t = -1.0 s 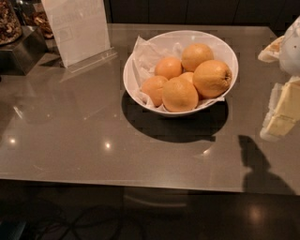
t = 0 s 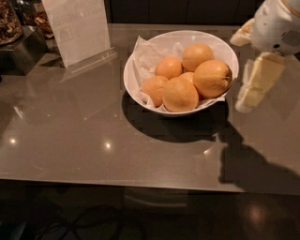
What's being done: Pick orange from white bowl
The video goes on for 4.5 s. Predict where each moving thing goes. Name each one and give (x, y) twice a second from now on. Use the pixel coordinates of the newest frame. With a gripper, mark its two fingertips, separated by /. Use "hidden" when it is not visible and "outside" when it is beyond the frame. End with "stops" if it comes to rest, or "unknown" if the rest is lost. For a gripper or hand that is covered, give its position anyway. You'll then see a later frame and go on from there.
robot gripper: (242, 109)/(233, 41) (229, 99)/(219, 40) (225, 96)/(218, 39) (217, 96)/(220, 45) (211, 94)/(222, 51) (208, 95)/(220, 55) (207, 95)/(219, 57) (206, 94)/(218, 60) (205, 91)/(217, 63) (206, 91)/(218, 62)

